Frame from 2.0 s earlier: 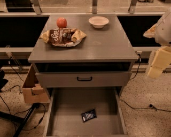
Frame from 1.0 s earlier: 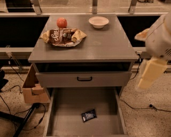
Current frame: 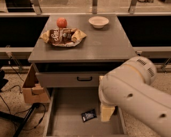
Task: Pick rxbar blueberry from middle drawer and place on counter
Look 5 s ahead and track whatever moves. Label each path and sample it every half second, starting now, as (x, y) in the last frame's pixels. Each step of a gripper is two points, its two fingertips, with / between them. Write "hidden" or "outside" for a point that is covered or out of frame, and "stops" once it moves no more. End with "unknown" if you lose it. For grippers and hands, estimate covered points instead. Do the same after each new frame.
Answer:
robot gripper with yellow fingers: (105, 121)/(101, 77) (100, 124)/(97, 86) (99, 124)/(96, 88) (102, 123)/(100, 91) (105, 122)/(103, 94) (103, 126)/(100, 98) (98, 129)/(96, 103) (95, 129)/(93, 105) (91, 127)/(90, 107) (91, 125)/(89, 110) (90, 122)/(89, 113)

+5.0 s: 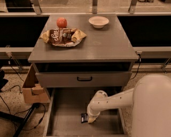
dark blue rxbar blueberry: (88, 117) (88, 119) (88, 122) (89, 120) (90, 117) (102, 97) (114, 78) (117, 59) (116, 48) (109, 46) (104, 47)
robot gripper with yellow fingers: (90, 122)/(89, 113) (90, 124)/(89, 115) (89, 127)/(88, 117) (91, 126)/(88, 114) (93, 123)/(89, 109) (103, 104)/(100, 89) (114, 85)/(111, 69) (118, 66)/(117, 50) (116, 55)/(117, 41) (109, 52)/(109, 40) (105, 52)/(104, 41)

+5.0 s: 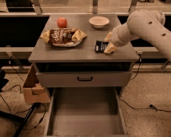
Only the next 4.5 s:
robot gripper with yellow fingers: (105, 52)/(104, 41) (104, 51)/(104, 40) (103, 52)/(104, 33) (103, 53)/(105, 27) (103, 53)/(105, 29) (104, 51)/(105, 30) (106, 43)/(105, 30) outside outside outside

